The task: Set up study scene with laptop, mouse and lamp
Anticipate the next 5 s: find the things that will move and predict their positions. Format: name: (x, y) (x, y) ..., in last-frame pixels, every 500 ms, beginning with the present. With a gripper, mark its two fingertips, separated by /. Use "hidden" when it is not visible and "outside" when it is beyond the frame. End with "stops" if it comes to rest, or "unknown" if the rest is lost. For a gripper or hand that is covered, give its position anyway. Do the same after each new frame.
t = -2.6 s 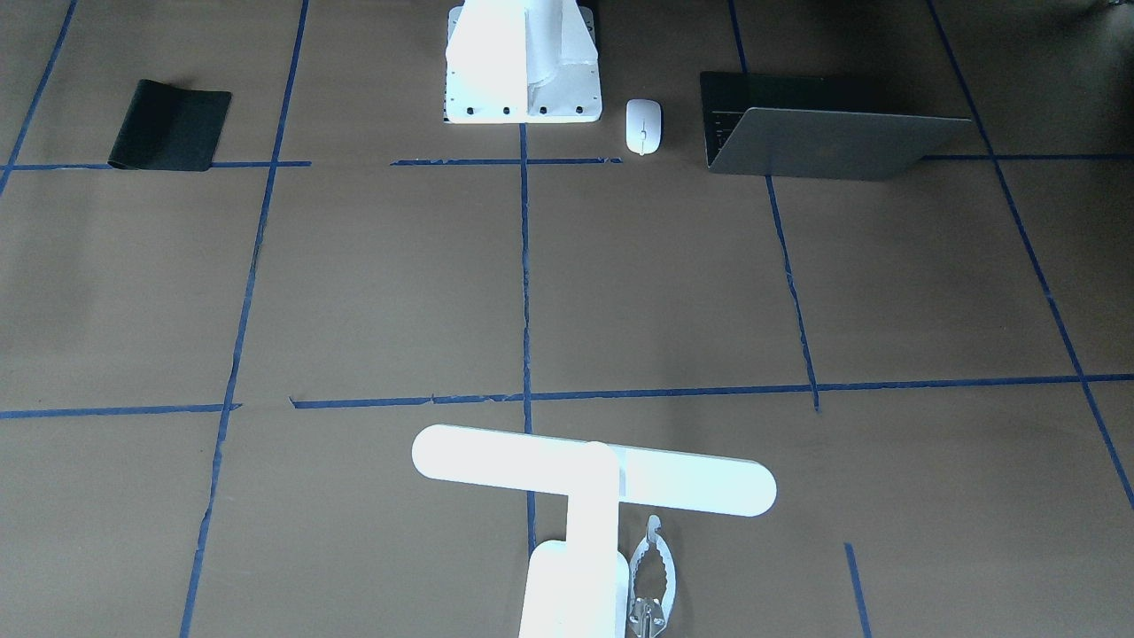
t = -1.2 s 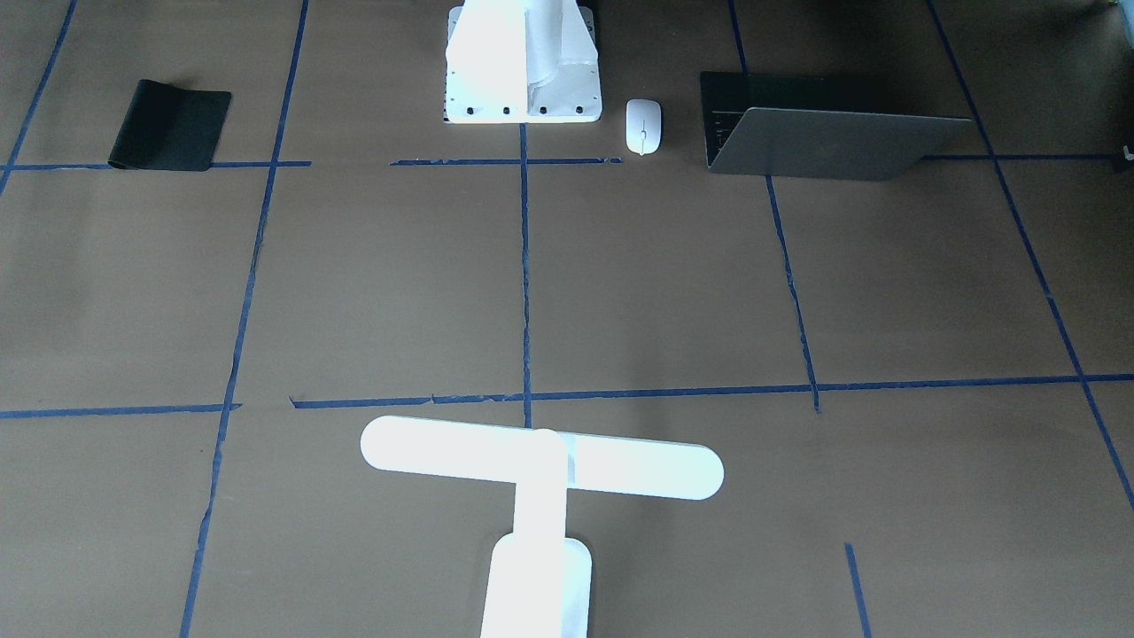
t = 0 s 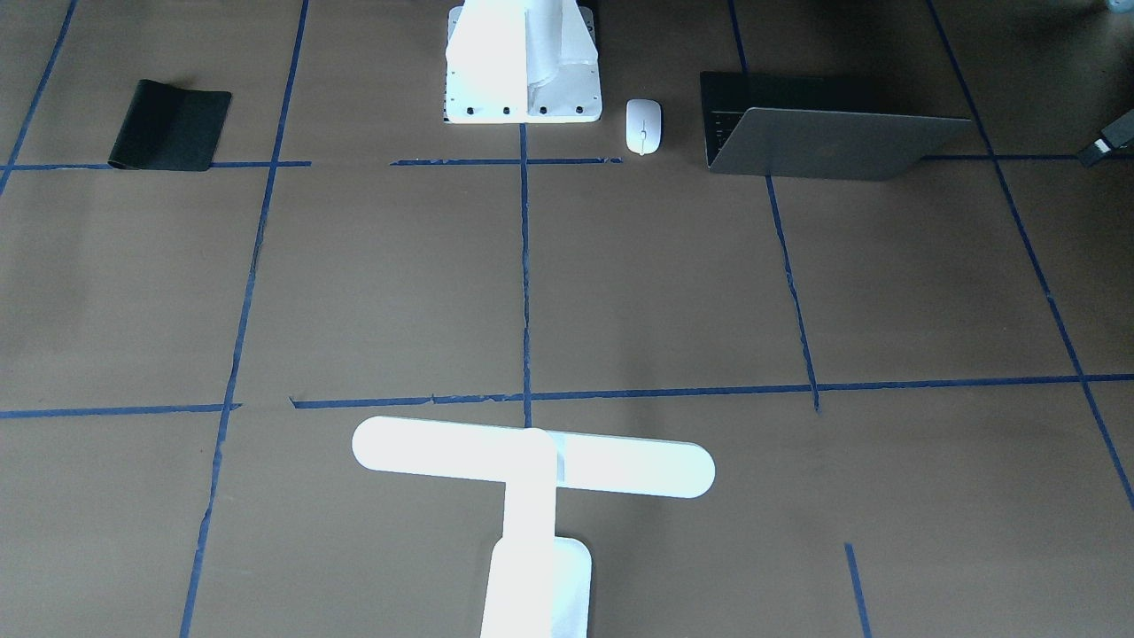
grey laptop: (819, 126) (819, 126) (819, 126) (819, 126) (819, 126) (822, 140) (826, 156) (808, 187) (695, 282) (598, 364) (593, 366)
robot's left gripper: (1099, 135)/(1060, 157) (974, 84)/(951, 124) (916, 87)/(893, 133) (902, 97)/(886, 144) (889, 107)/(874, 150) (872, 121)/(864, 140) (854, 139)/(853, 143) (832, 213)/(831, 216) (747, 303)/(748, 306) (624, 340)/(625, 343) (608, 364)/(609, 369)

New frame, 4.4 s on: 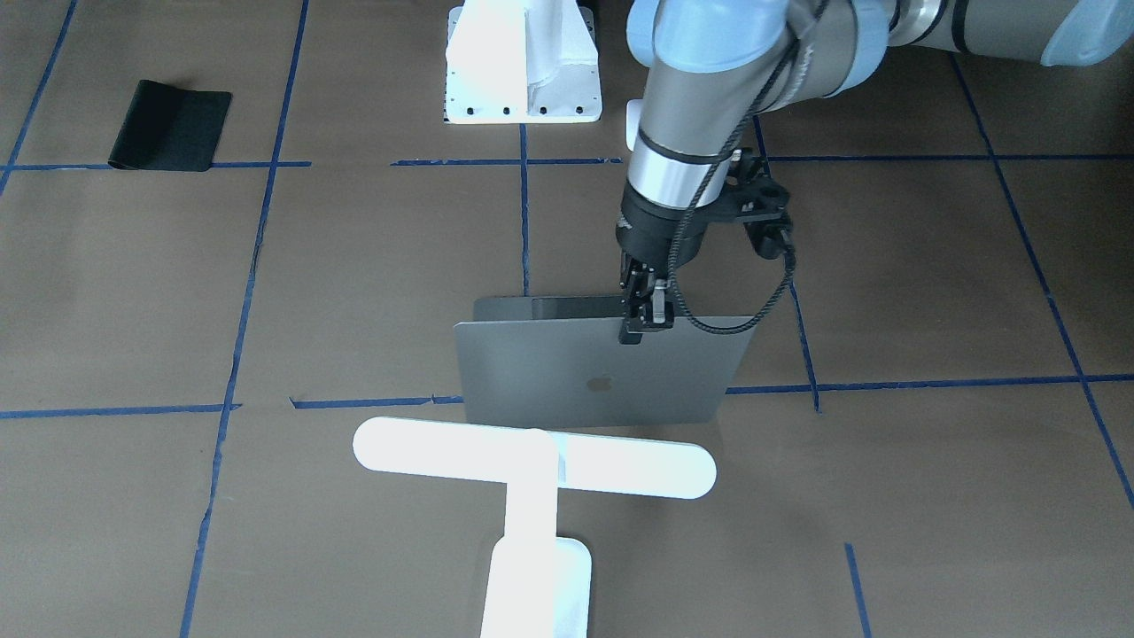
black mouse pad: (170, 128) (170, 128) (170, 128) (170, 128) (170, 128) (170, 128) (170, 128) (176, 127) (187, 126) (208, 137) (283, 210)
robot's left gripper: (641, 332)/(641, 336) (606, 364)/(606, 368) (622, 326)/(628, 360) (644, 212)/(628, 251) (652, 194)/(632, 230) (652, 193)/(631, 229) (652, 188)/(628, 222) (655, 180)/(632, 212) (666, 170)/(644, 202) stops
robot's right gripper: outside outside outside outside (67, 217)/(10, 225) (94, 167)/(45, 164) (124, 155)/(71, 149) (147, 156)/(100, 150) (150, 150)/(142, 149) (170, 146)/(169, 146) (252, 217)/(251, 217)

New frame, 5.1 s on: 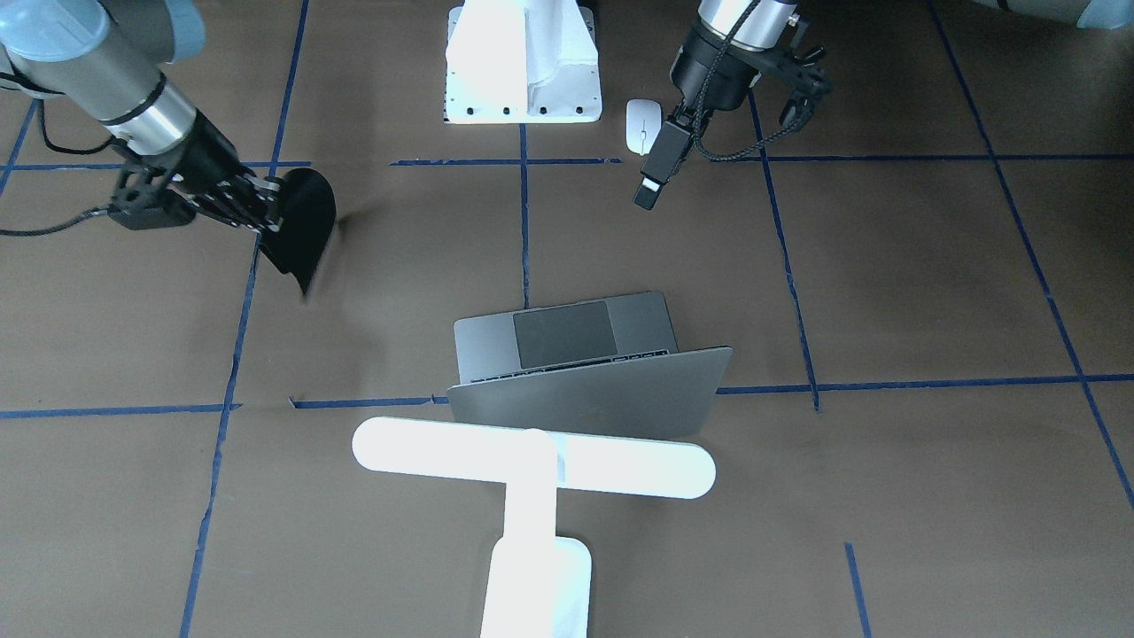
black mouse pad: (299, 225) (322, 308) (345, 390) (319, 433) (308, 450) stops
white computer mouse: (643, 126) (643, 126) (643, 126) (643, 126) (643, 126) (643, 126) (643, 126) (643, 126) (642, 128) (642, 130) (608, 140)
robot's left gripper: (667, 173)/(643, 205) (668, 175)/(644, 207) (665, 170)/(641, 200) (668, 169)/(644, 200) (673, 159)/(643, 193) (700, 111)/(648, 128) (689, 96)/(636, 97) (670, 116)/(619, 113) (668, 121)/(619, 117) (660, 126)/(625, 123) (629, 133)/(594, 128)
robot's right gripper: (282, 240)/(281, 240) (362, 346)/(360, 346) (301, 429)/(297, 429) (314, 430)/(255, 438) (258, 381)/(178, 389) (220, 333)/(140, 341) (192, 300)/(115, 309) (190, 286)/(113, 296) (191, 285)/(114, 295) (191, 285)/(114, 295) (184, 273)/(107, 284)

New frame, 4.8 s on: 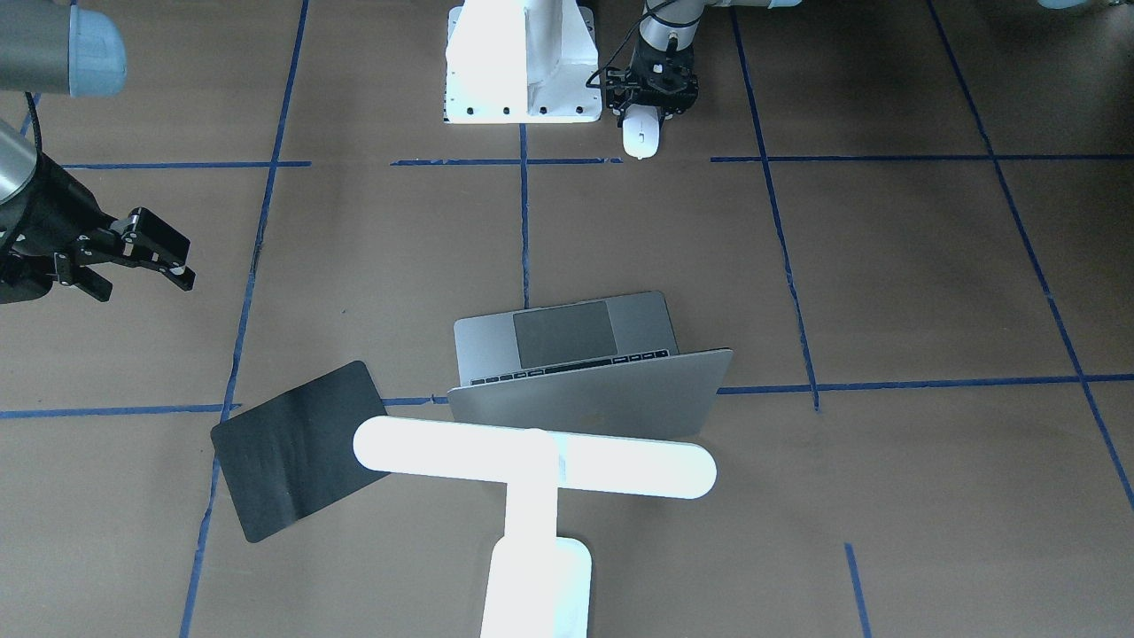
white computer mouse: (641, 131) (570, 150) (476, 209) (394, 271) (345, 341) (327, 383) (331, 405) (336, 427) stops
robot's left gripper: (653, 128)/(619, 125) (588, 148)/(551, 141) (501, 196)/(460, 189) (402, 280)/(356, 276) (355, 363)/(305, 361) (349, 386)/(278, 382) (338, 392)/(253, 388) (447, 347)/(365, 343) (693, 283)/(621, 266) (945, 266)/(872, 244) outside/(1085, 214)
robot's right gripper: (189, 282)/(112, 293) (173, 262)/(97, 272) (161, 256)/(86, 265) (160, 257)/(85, 266) (160, 264)/(84, 272) (160, 269)/(84, 276) (164, 255)/(88, 265) (128, 237)/(52, 243) (62, 217)/outside outside outside

